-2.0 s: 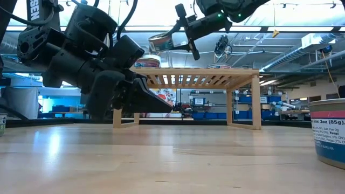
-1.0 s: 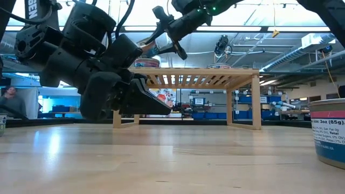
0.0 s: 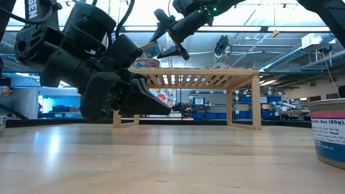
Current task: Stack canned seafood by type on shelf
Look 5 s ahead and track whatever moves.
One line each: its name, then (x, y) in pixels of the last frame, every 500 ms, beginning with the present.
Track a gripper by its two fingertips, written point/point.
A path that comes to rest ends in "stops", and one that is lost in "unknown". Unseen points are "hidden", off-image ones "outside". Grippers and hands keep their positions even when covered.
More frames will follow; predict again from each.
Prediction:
robot's right gripper: (147, 44)/(157, 57) (147, 44)/(157, 57) (146, 36)/(157, 52) (148, 39)/(157, 52) (180, 33)/(181, 33) (161, 55)/(161, 55) (150, 66)/(150, 66) (162, 58)/(162, 58) (210, 40)/(210, 40) (216, 61)/(216, 61) (222, 67)/(222, 67)

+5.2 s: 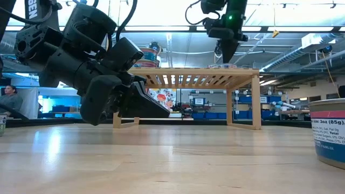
robot's right gripper: (225, 64)/(225, 64) (230, 68)/(230, 68) (232, 64)/(232, 64) (212, 56)/(212, 56) (217, 64)/(217, 64) (219, 66)/(219, 66) (220, 67)/(220, 67) (216, 51)/(216, 51) (231, 66)/(231, 66) (225, 68)/(225, 68) (225, 60)/(225, 60)

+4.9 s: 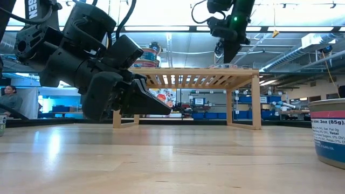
green tuna can: hidden hidden hidden hidden hidden hidden hidden hidden (266, 128) (259, 128) (253, 128)
robot's left gripper: (169, 111)/(169, 111) (169, 111)/(169, 111) (169, 112)/(169, 112) (171, 107)/(171, 107) (173, 106)/(173, 107) (171, 109)/(171, 110) (170, 111)/(169, 111) (169, 111)/(169, 111) (174, 104)/(174, 104) (173, 108)/(173, 108) (171, 111)/(171, 111)
robot's right gripper: (225, 65)/(225, 65) (236, 42)/(236, 42) (293, 26)/(293, 26) outside outside outside outside outside (258, 121)/(258, 121) (240, 116)/(240, 116) (260, 112)/(260, 112)

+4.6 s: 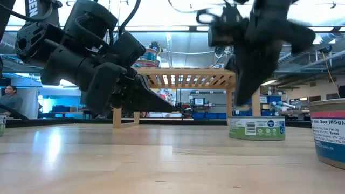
green tuna can: (257, 128) (253, 128) (223, 129) (222, 129) (222, 129) (222, 129) (223, 129) (220, 128) (213, 123) (217, 112) (218, 129)
robot's left gripper: (172, 109)/(172, 109) (171, 111)/(171, 111) (169, 109)/(169, 109) (179, 100)/(179, 100) (194, 84)/(193, 85) (203, 104)/(194, 111) (205, 111)/(198, 118) (204, 121)/(202, 123) (205, 115)/(204, 115) (216, 85)/(216, 85) (218, 73)/(218, 73)
robot's right gripper: (239, 106)/(239, 106) (262, 117)/(262, 117) (206, 100)/(206, 101) (238, 82)/(238, 82) (272, 73)/(272, 73) (272, 63)/(272, 63) (271, 62)/(270, 62) (270, 61)/(270, 61) (270, 61)/(269, 61) (270, 58)/(269, 58) (267, 50)/(267, 51)

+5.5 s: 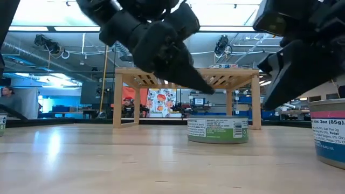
green tuna can: (218, 129) (218, 129) (218, 129) (218, 129) (214, 129) (213, 129) (207, 128) (206, 128) stops
robot's left gripper: (211, 92)/(211, 92) (193, 53)/(193, 53) (186, 67)/(186, 67) (185, 76)/(185, 76) (191, 88)/(191, 88) (197, 99)/(197, 99) (199, 109)/(199, 109) (196, 116)/(196, 116) (199, 122)/(199, 123) (197, 120)/(198, 124) (199, 123)/(199, 124)
robot's right gripper: (267, 108)/(266, 108) (248, 97)/(247, 97) (251, 106)/(250, 106) (256, 126)/(255, 126) (249, 119)/(248, 119) (245, 139)/(244, 139) (227, 141)/(227, 140) (227, 140)/(226, 140) (227, 140)/(227, 140) (228, 141)/(227, 141) (222, 131)/(221, 131)

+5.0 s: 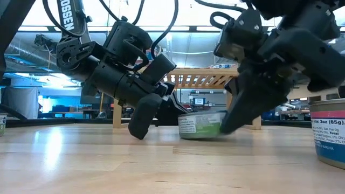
green tuna can: (206, 126) (205, 120) (203, 114) (200, 111) (197, 110) (196, 109) (197, 110) (197, 110) (196, 110) (199, 110) (202, 110)
robot's left gripper: (199, 123)/(199, 124) (198, 125)/(198, 125) (198, 125)/(198, 125) (198, 126)/(198, 126) (198, 126)/(198, 126) (199, 125)/(199, 126) (199, 124)/(199, 124) (175, 105)/(175, 106) (172, 106)/(171, 106) stops
robot's right gripper: (222, 131)/(221, 131) (219, 118)/(219, 118) (217, 117)/(217, 117) (207, 94)/(207, 94) (202, 89)/(202, 89) (196, 83)/(196, 83) (195, 84)/(195, 84) (195, 84)/(195, 84) (187, 70)/(188, 71) (189, 62)/(189, 68) (201, 74)/(195, 79)

